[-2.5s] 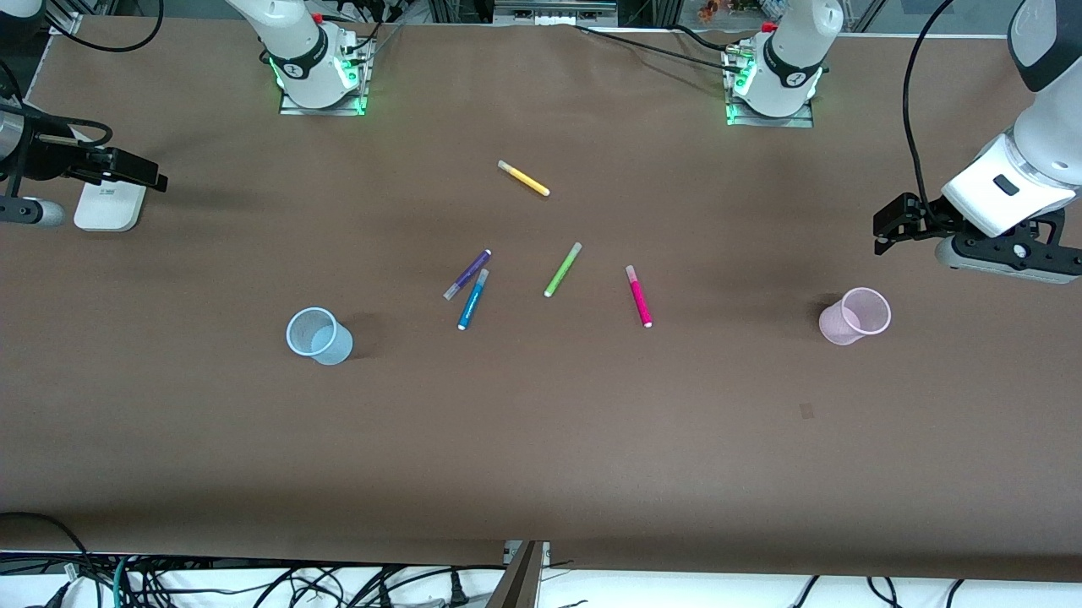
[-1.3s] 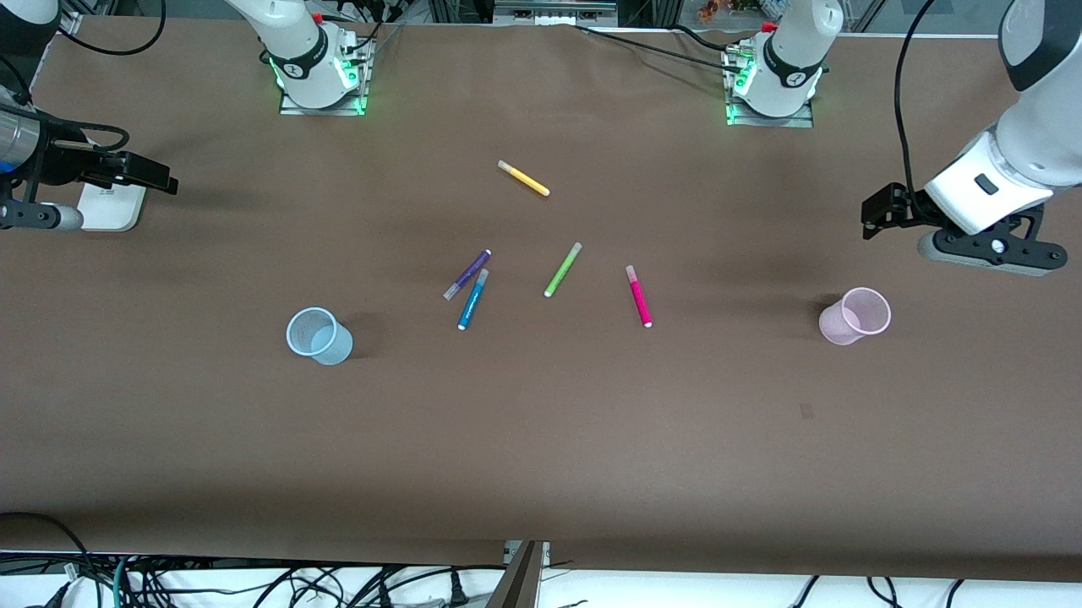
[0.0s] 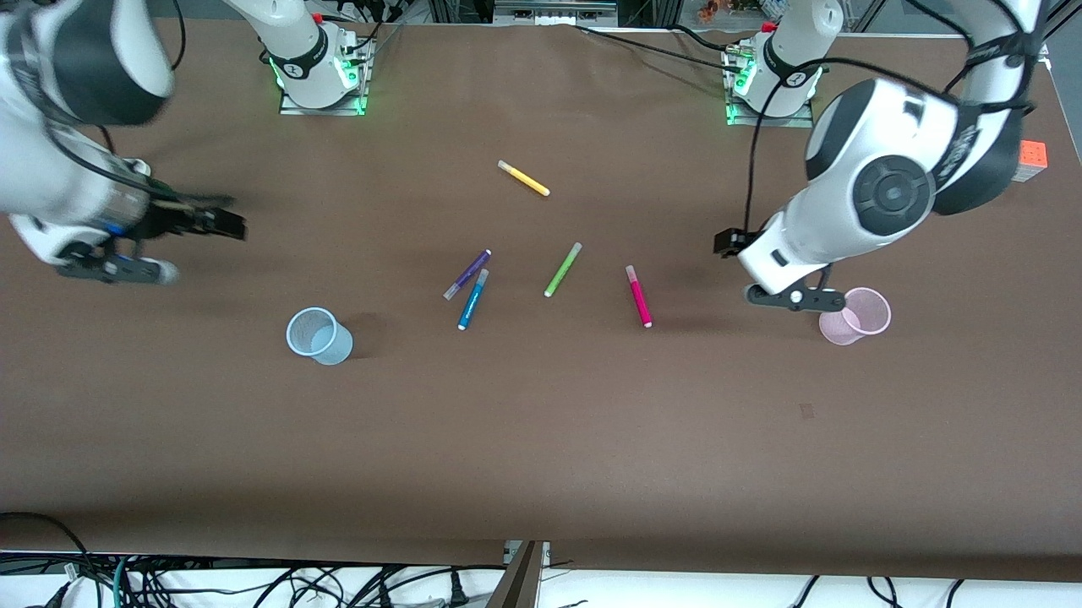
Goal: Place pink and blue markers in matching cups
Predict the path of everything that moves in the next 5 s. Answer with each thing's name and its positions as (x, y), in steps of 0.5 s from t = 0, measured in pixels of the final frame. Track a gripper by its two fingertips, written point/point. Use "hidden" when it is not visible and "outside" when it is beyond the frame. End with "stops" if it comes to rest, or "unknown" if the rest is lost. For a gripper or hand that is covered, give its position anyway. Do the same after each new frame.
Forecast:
blue marker: (473, 299) (473, 299) (473, 299) (473, 299) hidden hidden hidden hidden (464, 308) (401, 312) (346, 318)
pink marker: (639, 296) (639, 296) (639, 296) (639, 296) (639, 296) (639, 296) (649, 299) (724, 299) (795, 299) hidden hidden
robot's left gripper: (726, 251)/(782, 257) (676, 281)/(722, 280) (631, 267)/(668, 266) (622, 270)/(653, 271) (614, 268)/(637, 268) (623, 272)/(634, 273) (640, 266)/(648, 266) (709, 257)/(718, 258) (811, 251)/(820, 255) (909, 253)/(919, 258) (915, 261)/(923, 266)
robot's right gripper: (180, 227)/(237, 232) (304, 274)/(356, 283) (381, 303)/(426, 317) (426, 320)/(468, 332) (451, 314)/(492, 324) (453, 311)/(493, 320) (456, 312)/(489, 320) (469, 315)/(480, 318) (456, 322)/(466, 325) (395, 326)/(406, 330) (334, 335)/(342, 341)

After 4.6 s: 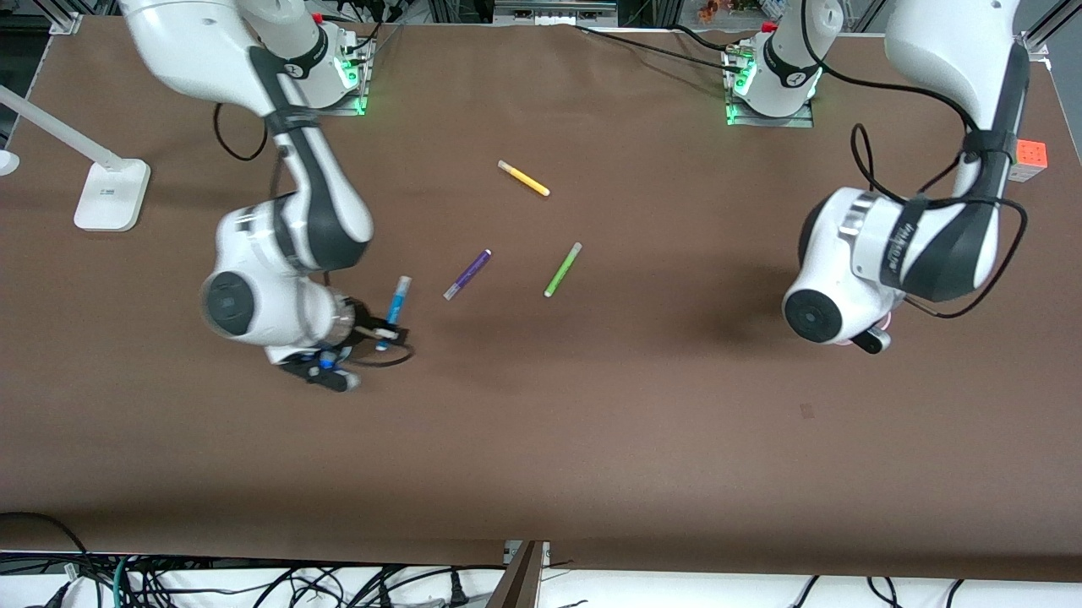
blue marker: (394, 312) (340, 319) (323, 315) (306, 310) (311, 314) (316, 320) (316, 323) (317, 331) stops
robot's left gripper: (914, 253)/(924, 259) (914, 261)/(923, 266) (906, 267)/(915, 272) (903, 266)/(912, 271) (887, 259)/(920, 280) (875, 256)/(924, 283) (867, 270)/(924, 286) (887, 284)/(948, 292) (920, 238)/(988, 242) (917, 225)/(987, 229) (916, 236)/(986, 239)
robot's right gripper: (384, 327)/(395, 331) (330, 336)/(339, 342) (320, 325)/(327, 332) (301, 315)/(308, 322) (314, 321)/(320, 328) (315, 327)/(321, 335) (314, 328)/(319, 335) (308, 325)/(318, 341) (281, 333)/(293, 348) (201, 283)/(235, 295) (113, 213)/(174, 224)

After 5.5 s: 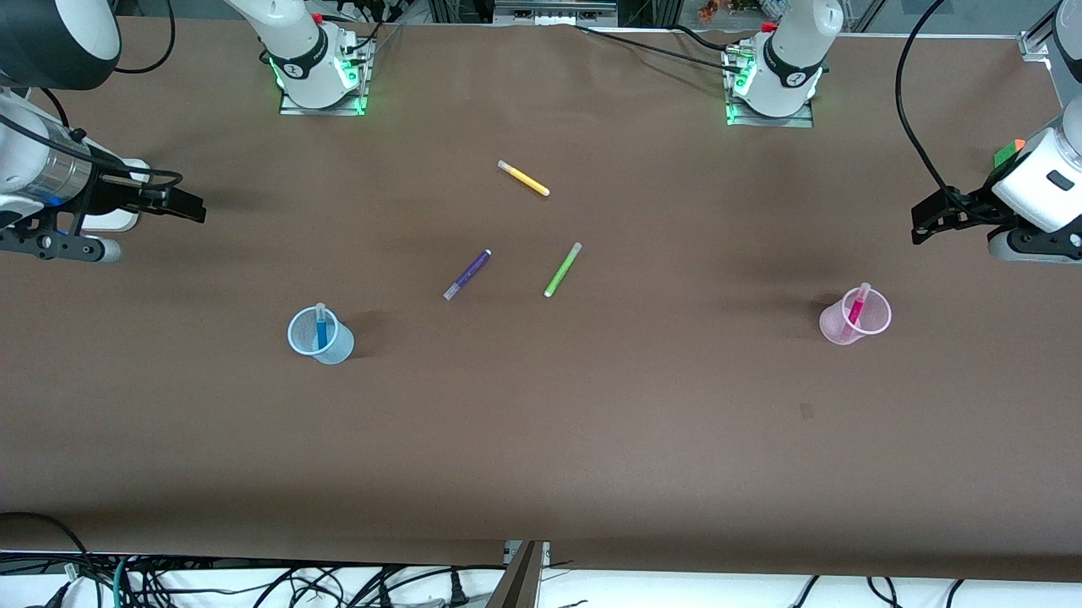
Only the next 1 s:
robot's right gripper: (139, 208)/(199, 216) (135, 207)/(195, 216) (113, 215)/(175, 225)

